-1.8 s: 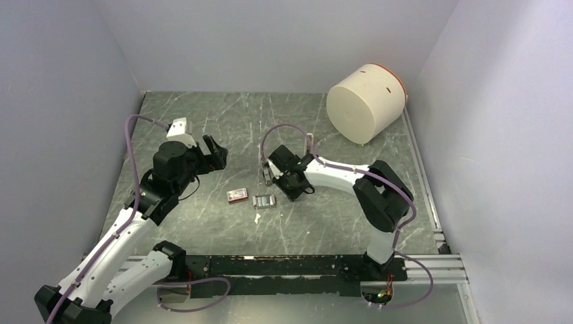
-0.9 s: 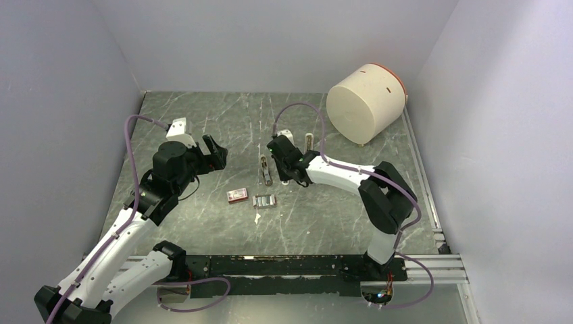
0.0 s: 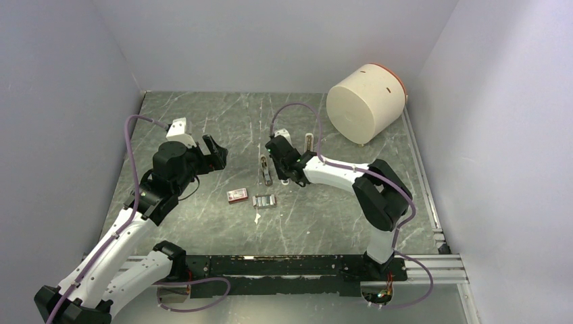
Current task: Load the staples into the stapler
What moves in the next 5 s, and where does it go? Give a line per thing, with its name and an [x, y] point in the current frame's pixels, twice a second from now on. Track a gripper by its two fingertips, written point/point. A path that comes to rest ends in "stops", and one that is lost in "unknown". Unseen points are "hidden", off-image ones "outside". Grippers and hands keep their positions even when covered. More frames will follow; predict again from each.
robot's right gripper: [282, 171]/[285, 170] [283, 171]/[286, 170] [282, 172]/[285, 171] [283, 174]/[286, 173] [283, 176]/[287, 175] [281, 171]/[289, 169] [275, 169]/[290, 166] [261, 192]/[265, 192] [257, 199]/[263, 198] [259, 199]/[268, 197] [259, 195]/[271, 192]

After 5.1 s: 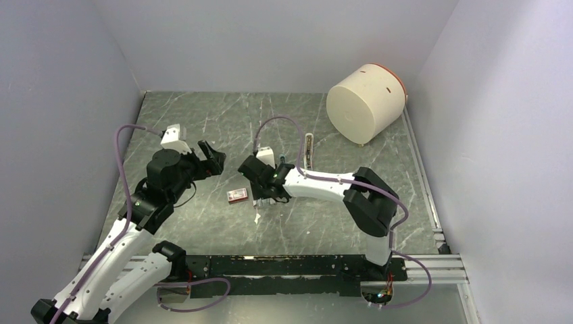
robot's left gripper: [199, 158]/[223, 154] [208, 185]/[227, 180] [213, 191]/[230, 186] stops
robot's right gripper: [259, 193]/[270, 191] [269, 186]/[272, 185] [272, 192]/[275, 191] [273, 204]/[277, 202] [268, 200]/[273, 197] [262, 209]/[268, 205] stops

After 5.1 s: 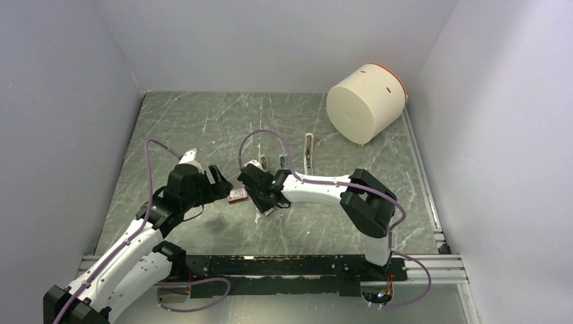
robot's right gripper: [262, 207]/[268, 203] [262, 207]/[269, 203] [263, 207]/[270, 202] [264, 206]/[269, 202] [262, 202]/[268, 199] [282, 200]/[288, 196] [289, 206]/[294, 201] [287, 202]/[296, 197] [290, 203]/[300, 199] [293, 209]/[300, 206] [291, 205]/[297, 203]

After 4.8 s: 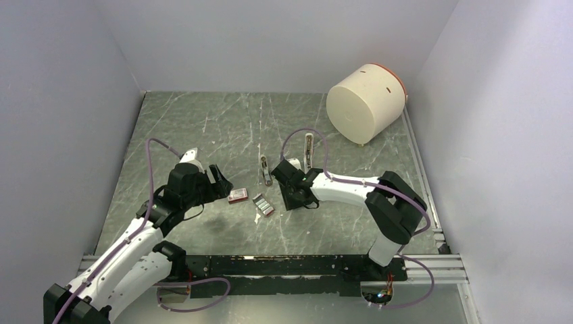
robot's left gripper: [212, 189]/[231, 184] [212, 188]/[231, 183] [212, 182]/[231, 177] [214, 159]/[234, 158] [213, 141]/[235, 145] [212, 141]/[234, 145] [209, 142]/[232, 144] stops
robot's right gripper: [290, 206]/[298, 204] [291, 204]/[294, 203] [295, 189]/[297, 189] [310, 157]/[312, 157] [308, 157]/[310, 157] [308, 160]/[310, 160] stops

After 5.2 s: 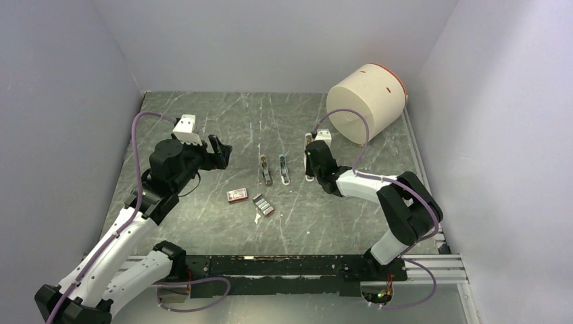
robot's left gripper: [207, 144]/[230, 146] [207, 144]/[230, 146] [207, 144]/[230, 146] [208, 145]/[231, 147] [218, 177]/[239, 172] [225, 183]/[240, 178] [235, 186]/[244, 183] [245, 186]/[253, 183] [256, 182]/[258, 181] [262, 183]/[264, 182] [263, 181]/[263, 180]
robot's right gripper: [309, 163]/[311, 163] [309, 166]/[311, 166] [306, 168]/[314, 168] [297, 146]/[313, 145] [266, 159]/[282, 155] [254, 158]/[269, 155] [259, 161]/[268, 159] stops

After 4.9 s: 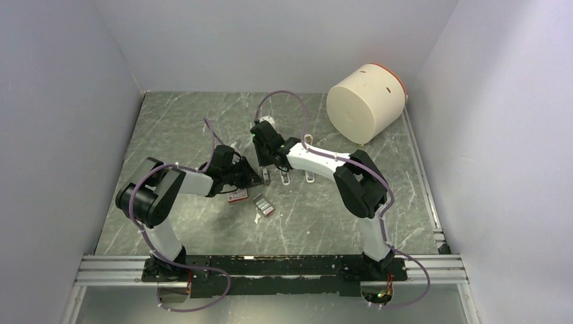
robot's left gripper: [263, 182]/[264, 181] [262, 178]/[263, 178] [262, 178]/[263, 178] [262, 178]/[263, 178] [261, 180]/[262, 180] [250, 176]/[252, 175] [244, 177]/[246, 176] [243, 179]/[245, 178] [242, 179]/[245, 178] [240, 176]/[245, 174] [225, 168]/[243, 162]
robot's right gripper: [261, 160]/[266, 159] [261, 165]/[266, 164] [262, 170]/[267, 169] [263, 174]/[268, 172] [264, 180]/[269, 179] [260, 181]/[270, 178] [259, 176]/[267, 174] [263, 179]/[267, 177] [263, 179]/[267, 177] [259, 173]/[269, 170] [272, 155]/[290, 153]

